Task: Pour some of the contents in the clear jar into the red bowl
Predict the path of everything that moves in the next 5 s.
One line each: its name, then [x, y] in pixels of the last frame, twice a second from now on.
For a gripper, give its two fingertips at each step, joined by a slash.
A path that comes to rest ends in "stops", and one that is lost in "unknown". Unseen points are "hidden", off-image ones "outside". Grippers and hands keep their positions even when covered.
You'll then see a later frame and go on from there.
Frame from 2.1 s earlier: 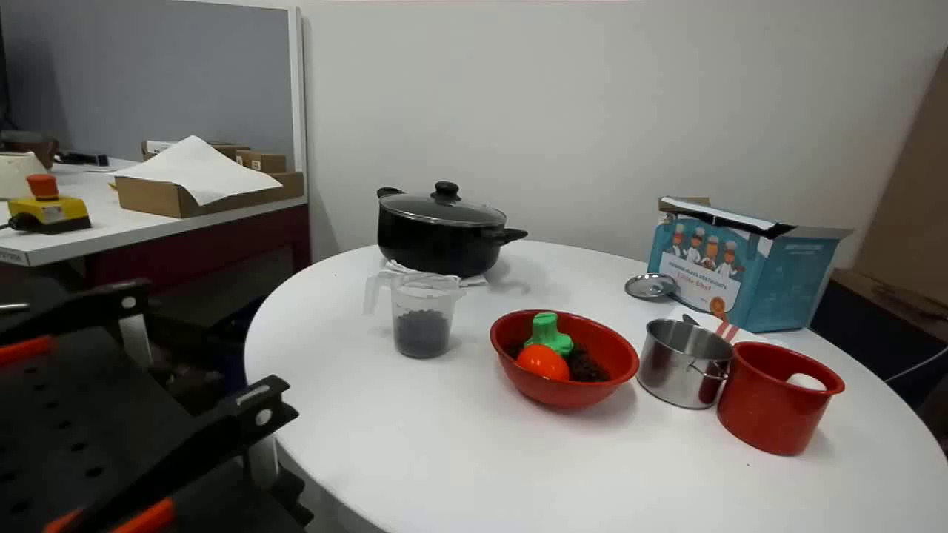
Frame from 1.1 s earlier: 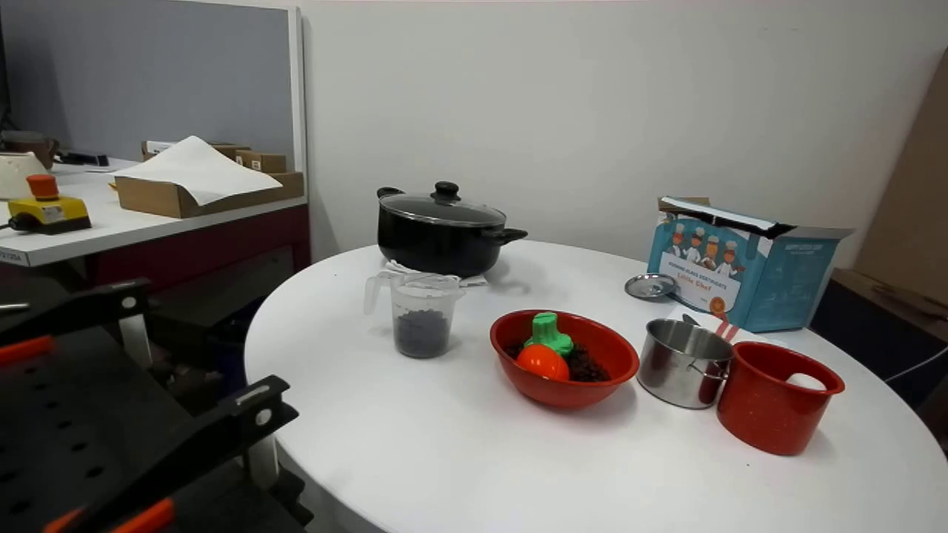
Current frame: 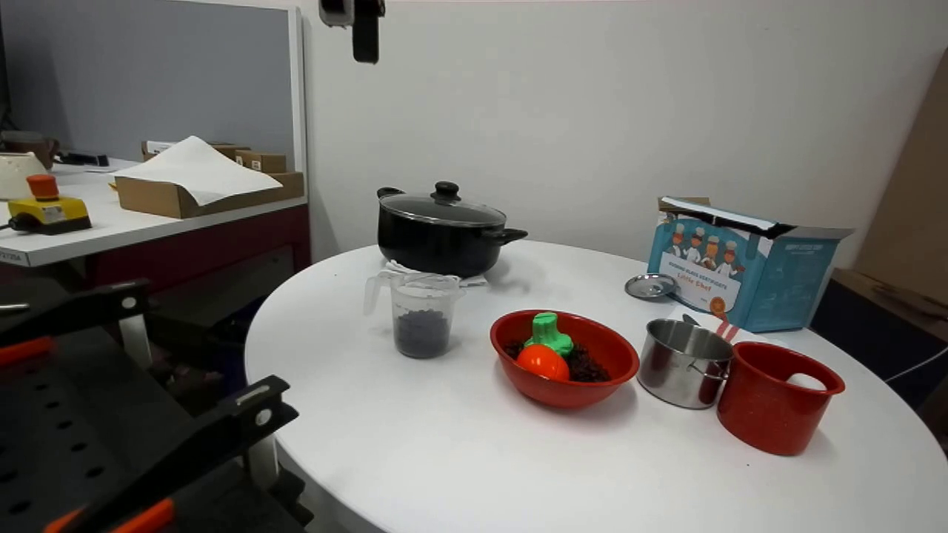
clear plastic measuring jar: [421, 314] [421, 314] [421, 314] [421, 314] [421, 314] [421, 314] [421, 314] [421, 314] [427, 310] [432, 307] [441, 294]
gripper: [345, 27]/[371, 63] [364, 121]/[401, 130] [349, 195]/[388, 192] [347, 244]/[386, 234] [350, 268]/[384, 254] [362, 280]/[391, 265] [365, 278]/[392, 263] [375, 286]/[398, 272] [388, 292]/[396, 286] [391, 291]/[398, 286] [397, 283]/[401, 278]

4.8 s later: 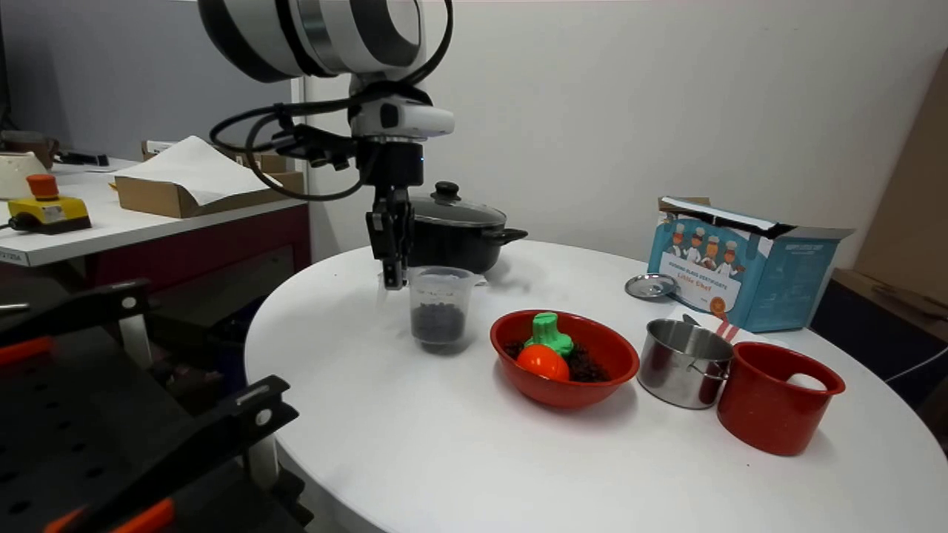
clear plastic measuring jar: [436, 305] [449, 278] [493, 265] [530, 255] [538, 251] [534, 253] [530, 254] [531, 247] [533, 240] [533, 234] [532, 230]
gripper: [395, 289]/[400, 284] [408, 263]/[411, 257] [446, 234]/[449, 228] [512, 221]/[512, 217] [502, 211]/[502, 205] [494, 218]/[497, 209] [533, 213]/[540, 204] [542, 212]/[551, 203] [543, 206]/[555, 197] [538, 196]/[551, 188] [540, 193]/[553, 184]

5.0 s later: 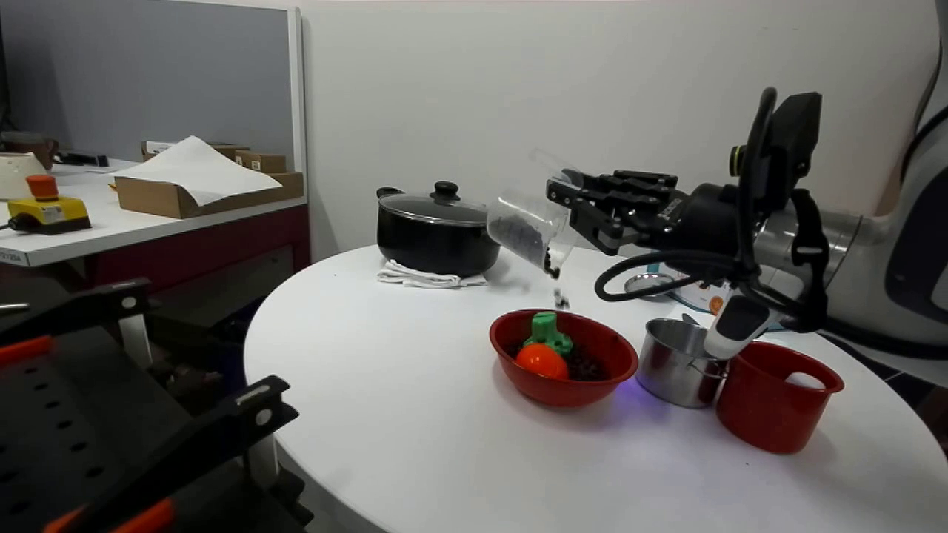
clear plastic measuring jar: [532, 230] [529, 230] [528, 230] [536, 235] [553, 244] [548, 235] [524, 220] [502, 229] [477, 237] [468, 213] [481, 204]
gripper: [540, 193]/[553, 184] [539, 196]/[553, 188] [536, 199]/[551, 191] [541, 200]/[556, 192] [567, 208]/[579, 200] [553, 198]/[558, 190] [516, 179]/[515, 174] [483, 193]/[477, 191] [444, 211]/[435, 212] [428, 195]/[418, 198] [446, 197]/[437, 196]

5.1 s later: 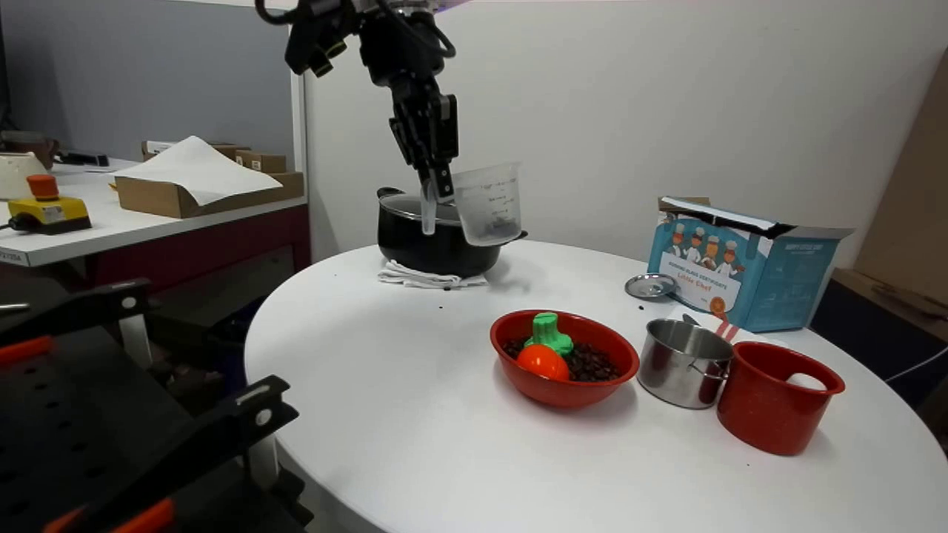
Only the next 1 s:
clear plastic measuring jar: [483, 203] [463, 250] [430, 295]
gripper: [446, 201]/[437, 200] [426, 251]/[417, 248] [391, 293]/[383, 288]

